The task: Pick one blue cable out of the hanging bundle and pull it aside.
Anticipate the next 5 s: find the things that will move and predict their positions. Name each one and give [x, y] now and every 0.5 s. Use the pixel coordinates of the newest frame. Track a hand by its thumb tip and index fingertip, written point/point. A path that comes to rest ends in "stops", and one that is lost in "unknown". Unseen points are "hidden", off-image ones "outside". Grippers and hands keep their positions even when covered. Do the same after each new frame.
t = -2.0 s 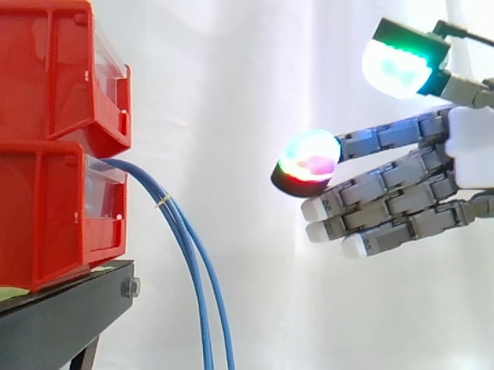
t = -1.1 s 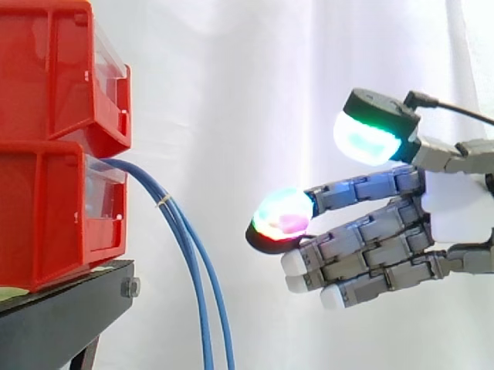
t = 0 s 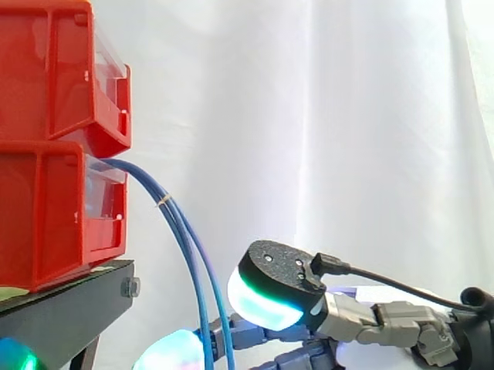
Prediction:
blue cable with yellow tie: [188, 244] [188, 244] [188, 244] [188, 244] [188, 244] [199, 239] [219, 229] [226, 225] [232, 218] [243, 209] [248, 205]
blue cable: [196, 240] [196, 240] [196, 240] [196, 240] [196, 240] [205, 236] [222, 229] [228, 224] [235, 217] [246, 208] [250, 203]
blue cable: [188, 242] [188, 242] [188, 242] [188, 242] [188, 242] [196, 238] [210, 231] [216, 228] [224, 221] [234, 212] [244, 206]
five-fingered robot hand: [255, 307]/[167, 358] [239, 305]/[147, 359] [239, 279]/[149, 342] [235, 245]/[153, 311] [223, 216]/[147, 278] [220, 187]/[152, 247] [225, 177]/[165, 223] [228, 180]/[169, 215] [236, 170]/[177, 209] [247, 177]/[187, 198] [243, 136]/[194, 194]

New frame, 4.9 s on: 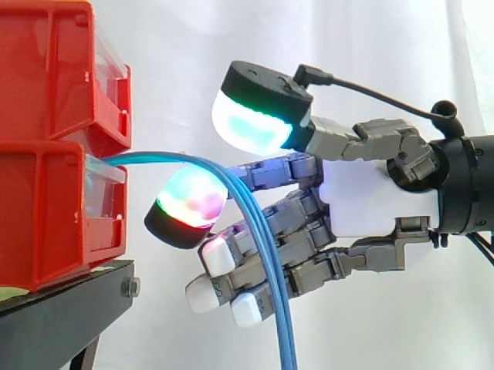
blue cable with yellow tie: [249, 205] [247, 205] [252, 197] [261, 199] [270, 202] [279, 188] [287, 179] [293, 175] [296, 172] [303, 181] [307, 199]
blue cable: [251, 203] [249, 203] [247, 200] [260, 201] [272, 201] [280, 186] [288, 176] [297, 166] [302, 164] [309, 175] [316, 191]
blue cable: [244, 207] [242, 205] [239, 203] [244, 205] [249, 207] [258, 193] [264, 183] [263, 178] [264, 177] [265, 185] [174, 242]
five-fingered robot hand: [244, 131]/[193, 194] [239, 158]/[199, 193] [242, 156]/[201, 188] [248, 164]/[207, 194] [253, 171]/[213, 200] [253, 152]/[216, 187] [264, 142]/[224, 178] [275, 122]/[233, 177] [270, 128]/[234, 175] [286, 147]/[238, 185] [296, 166]/[269, 211]

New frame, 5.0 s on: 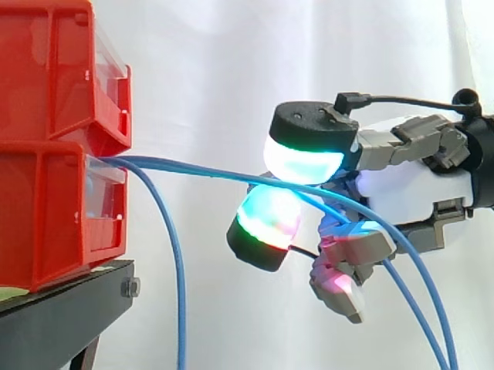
blue cable with yellow tie: [307, 199] [316, 180] [317, 175] [310, 186] [310, 191] [310, 195] [316, 202] [324, 178] [317, 152] [316, 145] [318, 144]
blue cable: [316, 191] [297, 168] [298, 168] [282, 180] [281, 193] [269, 202] [171, 240] [179, 242] stops
five-fingered robot hand: [296, 166]/[269, 211] [329, 173]/[266, 184] [308, 137]/[266, 180] [302, 167]/[266, 196] [299, 183]/[263, 205] [301, 198]/[267, 210] [307, 208]/[283, 219] [307, 177]/[283, 192] [311, 149]/[284, 164] [307, 129]/[286, 157] [306, 126]/[290, 158]

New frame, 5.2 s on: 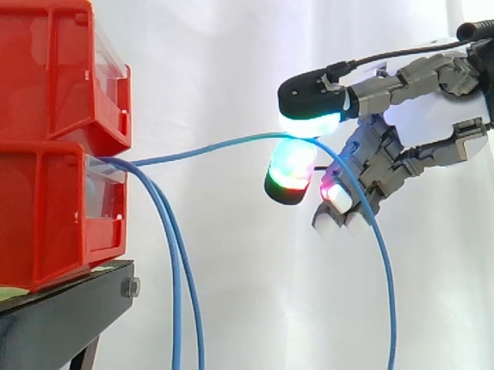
blue cable with yellow tie: [318, 144] [316, 143] [320, 145] [323, 146] [317, 142] [315, 145] [313, 145] [313, 144] [313, 134] [312, 129] [312, 125]
five-fingered robot hand: [306, 126]/[293, 159] [309, 129]/[293, 159] [316, 136]/[296, 161] [324, 143]/[300, 163] [316, 119]/[299, 160] [316, 127]/[300, 163] [319, 132]/[300, 164] [320, 131]/[300, 161] [320, 120]/[300, 153] [320, 113]/[299, 148] [321, 108]/[299, 144]

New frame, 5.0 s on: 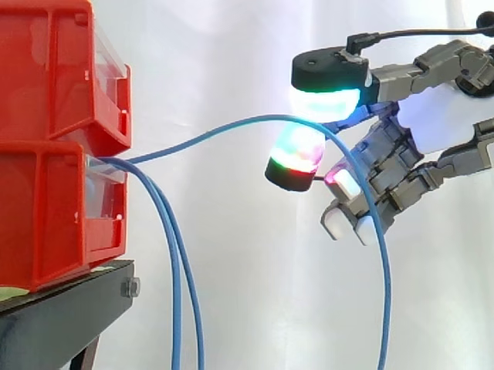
blue cable with yellow tie: [312, 125] [312, 126] [313, 126] [313, 125] [314, 124] [316, 118] [329, 104] [336, 108] [335, 116] stops
five-fingered robot hand: [321, 108]/[299, 144] [321, 109]/[299, 145] [321, 110]/[300, 145] [323, 105]/[300, 144] [326, 108]/[301, 143] [328, 106]/[302, 138] [341, 88]/[312, 123] [351, 90]/[318, 128] [352, 98]/[318, 137] stops

